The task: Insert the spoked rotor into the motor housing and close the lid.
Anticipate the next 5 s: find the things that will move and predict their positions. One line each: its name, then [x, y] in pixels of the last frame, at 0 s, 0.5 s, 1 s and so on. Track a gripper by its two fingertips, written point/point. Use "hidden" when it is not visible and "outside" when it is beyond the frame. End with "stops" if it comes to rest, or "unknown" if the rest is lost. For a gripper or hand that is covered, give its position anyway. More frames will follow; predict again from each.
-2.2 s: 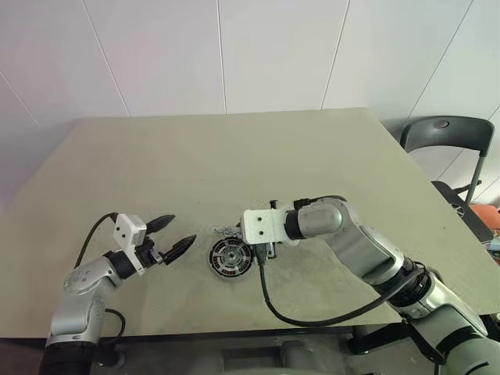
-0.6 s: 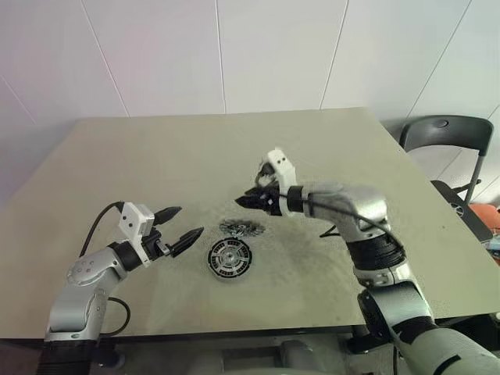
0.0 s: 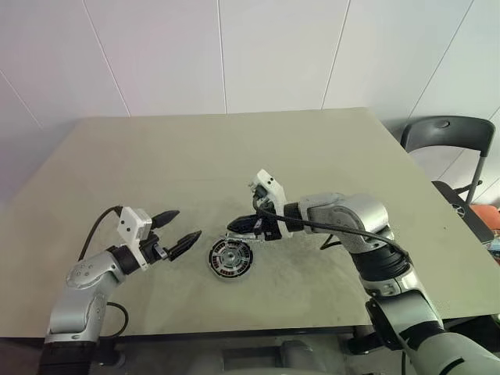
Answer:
grey round lid: [245, 237] [244, 249] [245, 253] [244, 253] [241, 253] [236, 251] [232, 249] [229, 249] [227, 249] [225, 249] [220, 248]
round motor housing: [230, 260] [230, 260] [230, 260] [230, 260] [229, 258] [229, 256] [229, 254] [227, 254] [225, 254] [223, 254] [220, 256]
left gripper: [180, 211]/[202, 231] [178, 214]/[199, 233] [177, 215]/[198, 235] [177, 215]/[198, 235] [177, 214]/[198, 234] [177, 215]/[198, 235] [177, 217]/[198, 238] [178, 217]/[199, 238] [179, 216]/[200, 238] [177, 218]/[198, 240] [174, 220]/[195, 242]
right gripper: [233, 223]/[227, 227] [235, 232]/[231, 240] [242, 234]/[235, 248] [248, 236]/[239, 259] [241, 236]/[234, 261] [238, 235]/[229, 258] [235, 233]/[224, 256] [234, 233]/[221, 255] [232, 234]/[218, 253] [229, 234]/[216, 255] [226, 235]/[210, 252]

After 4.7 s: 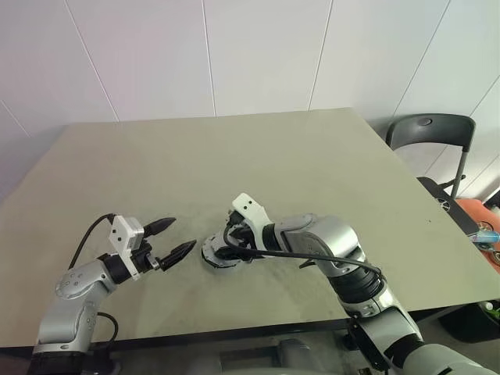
grey round lid: [224, 248] [217, 248] [217, 255] [216, 259] [217, 258] [217, 256] [218, 255] stops
round motor housing: [223, 253] [218, 259] [217, 261] [216, 262] [217, 261] [217, 260] [218, 259] stops
left gripper: [176, 219]/[197, 241] [173, 221]/[194, 242] [171, 224]/[191, 245] [170, 225]/[190, 245] [171, 221]/[191, 242] [174, 216]/[195, 236] [178, 210]/[200, 231] [181, 207]/[203, 228] [181, 209]/[203, 230] [180, 212]/[201, 233] [183, 214]/[204, 235]
right gripper: [228, 234]/[214, 253] [224, 236]/[207, 251] [221, 239]/[208, 259] [219, 242]/[208, 266] [219, 242]/[209, 266] [219, 240]/[209, 265] [221, 236]/[210, 264] [220, 237]/[211, 263] [220, 238]/[212, 264] stops

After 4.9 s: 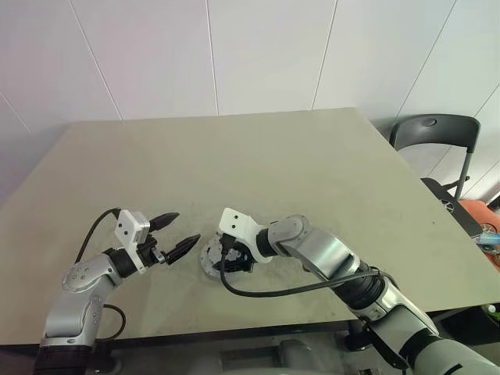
grey round lid: [222, 257] [221, 257] [222, 257] [223, 258] [224, 258] [224, 258] [224, 258] [223, 259] [215, 263] [206, 267] [204, 266]
round motor housing: [222, 260] [221, 260] [222, 260] [223, 261] [224, 261] [224, 261] [224, 262] [223, 263] [216, 266] [208, 269] [205, 268]
left gripper: [180, 213]/[201, 234] [197, 217]/[216, 240] [205, 229]/[216, 243] [214, 241]/[216, 247] [216, 244]/[217, 247] [217, 244]/[218, 247] [217, 243]/[218, 246] [216, 244]/[217, 247] [216, 242]/[216, 245] [215, 238]/[216, 241] [213, 221]/[214, 223]
right gripper: [220, 241]/[212, 266] [220, 240]/[211, 264] [221, 240]/[211, 264] [221, 241]/[211, 265] [222, 241]/[212, 265] [223, 240]/[211, 266] [236, 236]/[220, 258] [240, 249]/[231, 259] [230, 260]/[227, 264] [222, 261]/[220, 264] [219, 258]/[218, 260]

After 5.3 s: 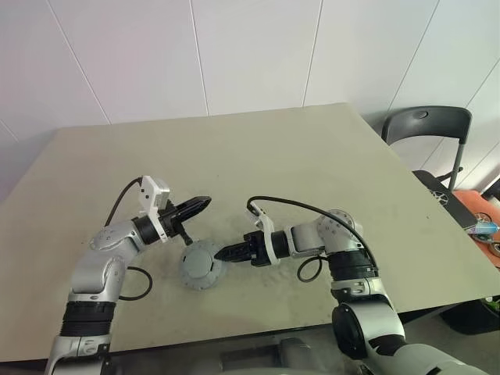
grey round lid: [202, 265] [208, 213] [227, 185] [217, 175] [207, 174] [199, 175] [196, 174] [189, 175] [151, 192] [122, 211] [116, 214]
round motor housing: [203, 266] [209, 217] [227, 190] [217, 179] [208, 179] [199, 179] [197, 178] [190, 179] [152, 195] [123, 214] [116, 217]
left gripper: [209, 198]/[211, 200] [181, 170]/[183, 173] [181, 177]/[182, 183] [201, 182]/[201, 190] [202, 172]/[199, 184] [200, 167]/[198, 182] [199, 165]/[197, 181] [191, 166]/[190, 181] [153, 182]/[155, 196] [123, 199]/[126, 214] [116, 200]/[120, 216]
right gripper: [216, 255]/[214, 257] [225, 208]/[229, 216] [240, 185]/[245, 198] [232, 176]/[236, 189] [224, 176]/[228, 189] [216, 178]/[221, 190] [213, 176]/[218, 190] [212, 173]/[216, 188] [210, 170]/[213, 186] stops

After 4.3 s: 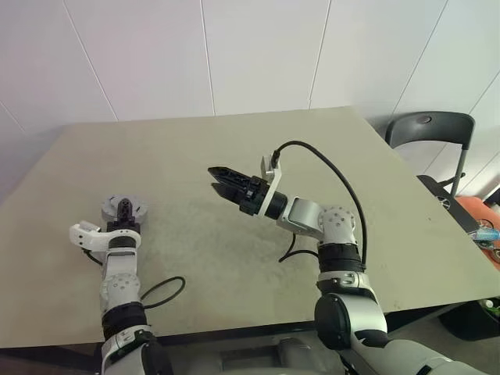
grey round lid: [124, 209] [118, 213] [112, 216] [100, 223] [94, 228] [95, 228] hidden hidden [102, 223] stops
round motor housing: [125, 213] [119, 216] [113, 219] [101, 226] [95, 231] [96, 231] hidden hidden [102, 227] stops
left gripper: [126, 198]/[129, 213] [119, 199]/[123, 215] [111, 200]/[117, 218] [95, 209]/[101, 228] [74, 223]/[83, 243] [70, 225]/[77, 244] [104, 187]/[92, 201] [136, 159]/[109, 166] [156, 190]/[166, 205] [157, 199]/[182, 216] [156, 193]/[182, 210]
right gripper: [208, 170]/[211, 184] [207, 171]/[210, 185] [205, 171]/[209, 186] [203, 174]/[207, 188] [204, 175]/[208, 189] [204, 176]/[208, 189] [207, 178]/[210, 186] [209, 183]/[212, 186] [237, 178]/[226, 188] [254, 186]/[239, 202] [256, 189]/[242, 205]

